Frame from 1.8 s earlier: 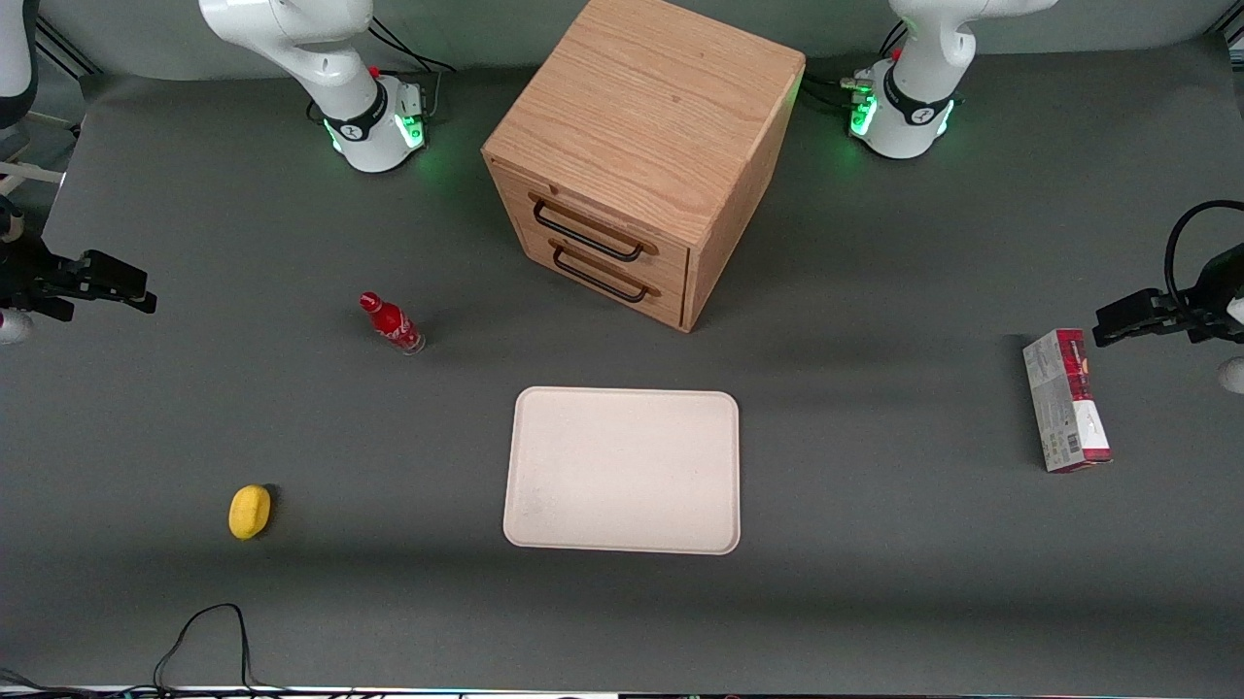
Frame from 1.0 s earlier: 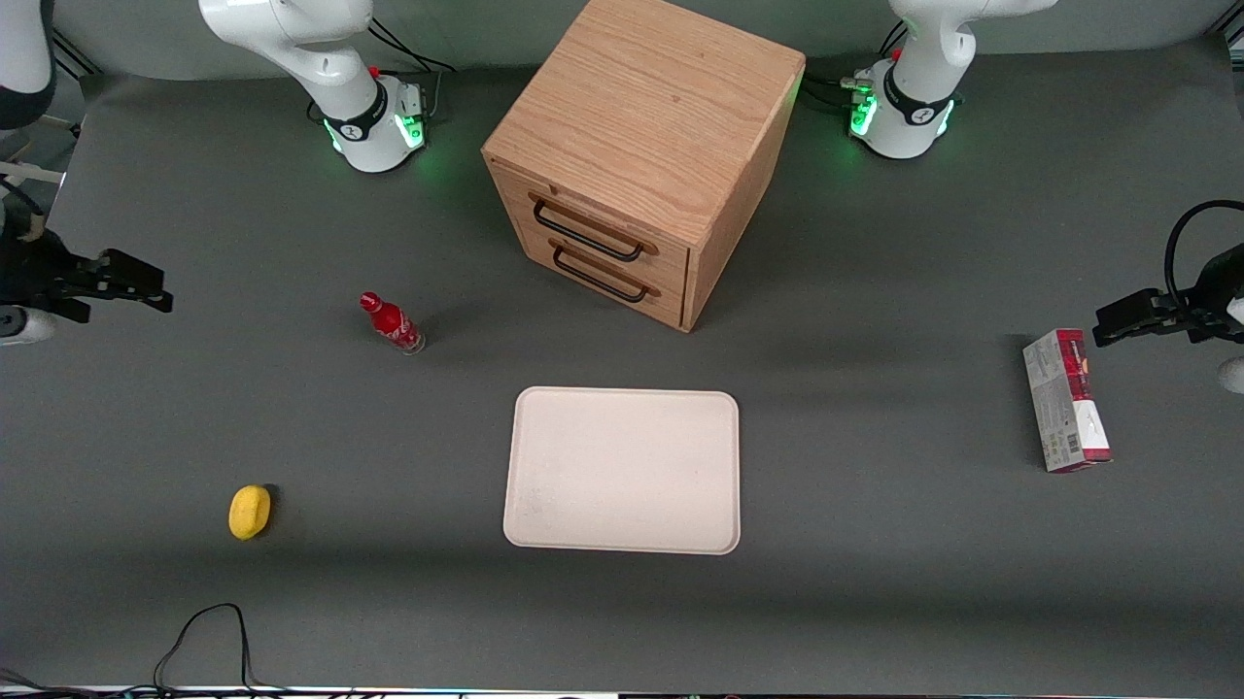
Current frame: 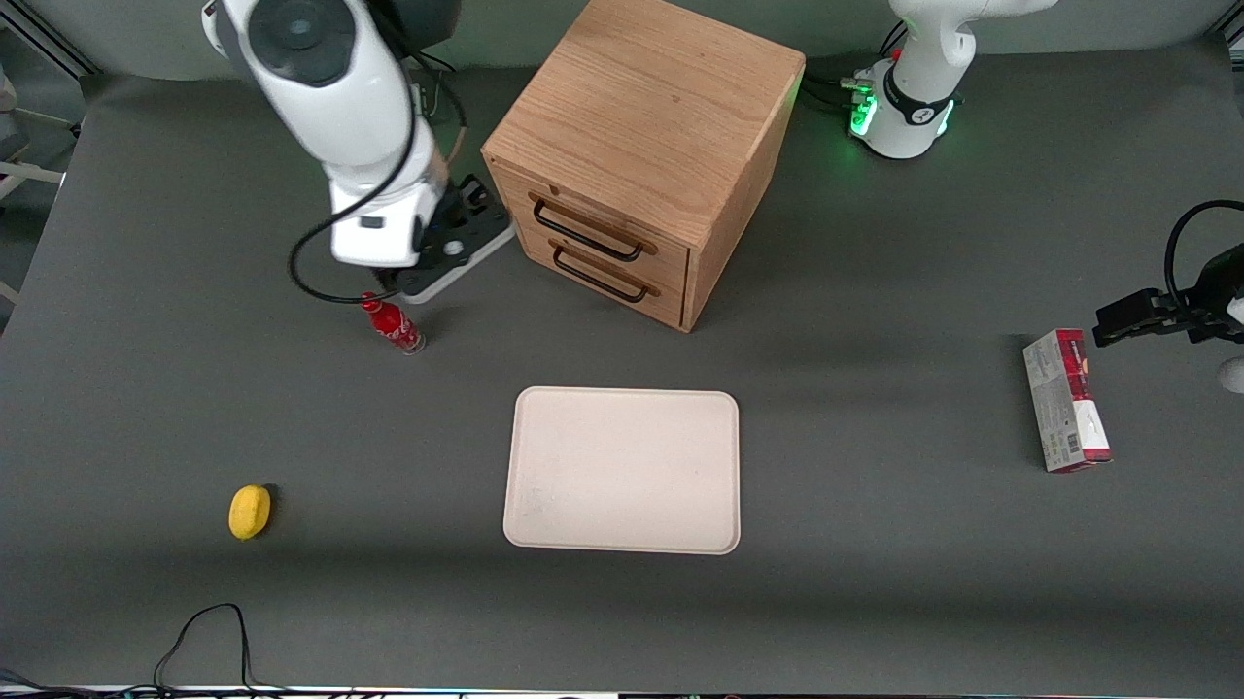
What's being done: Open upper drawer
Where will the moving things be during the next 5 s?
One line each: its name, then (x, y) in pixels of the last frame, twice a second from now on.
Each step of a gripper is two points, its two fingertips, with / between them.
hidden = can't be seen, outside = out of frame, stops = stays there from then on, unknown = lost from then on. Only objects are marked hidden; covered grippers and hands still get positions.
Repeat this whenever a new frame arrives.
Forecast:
wooden upper drawer with black handle: (632, 161) (632, 161) (632, 161) (632, 161) (632, 161) (632, 161) (632, 161) (630, 165) (621, 180) (606, 205) (592, 228)
gripper: (419, 286)/(478, 243) (491, 261)/(542, 212) (531, 244)/(573, 189) (529, 251)/(568, 193) (534, 270)/(571, 217) (547, 271)/(581, 219) (543, 283)/(578, 234) (540, 289)/(575, 241) (535, 303)/(570, 255) (507, 339)/(542, 289) (512, 366)/(546, 315)

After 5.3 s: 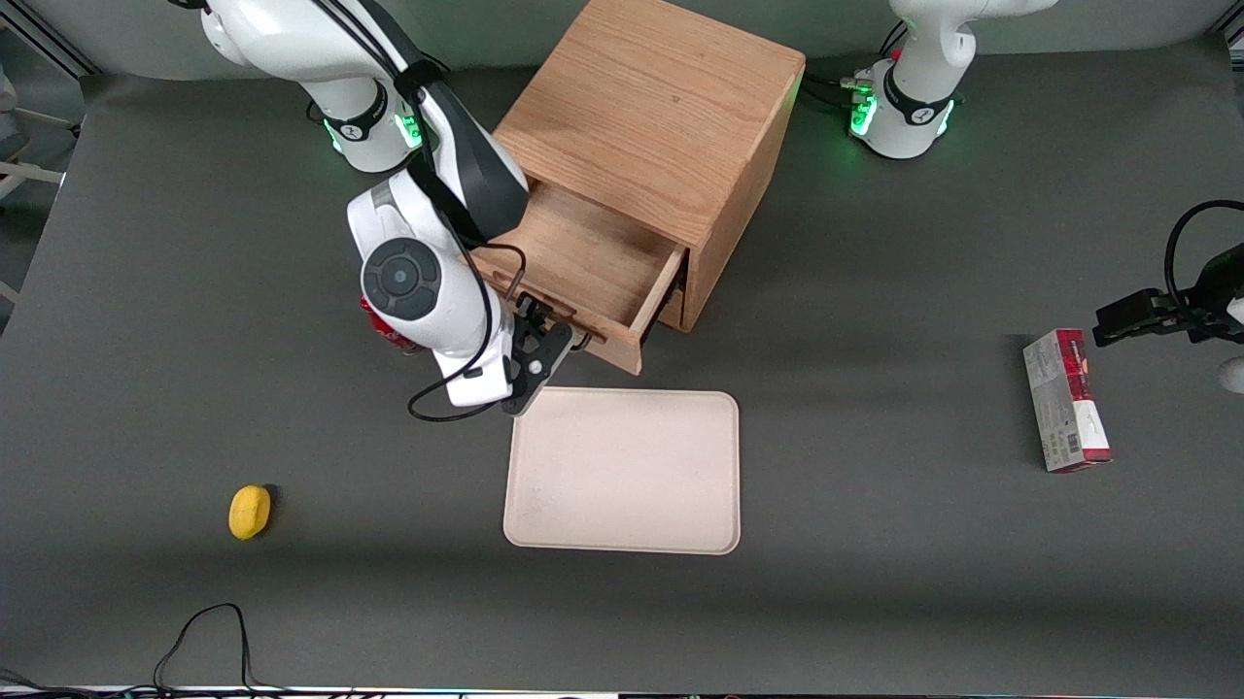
wooden upper drawer with black handle: (585, 239) (571, 262) (564, 275) (556, 287) stops
gripper: (506, 383)/(541, 333) (481, 402)/(519, 353) (468, 419)/(506, 369) (457, 432)/(496, 382) (449, 434)/(489, 384) (381, 409)/(431, 353) (212, 359)/(288, 322) (102, 352)/(182, 334) (93, 334)/(169, 321) (78, 335)/(157, 324) (80, 330)/(158, 322)

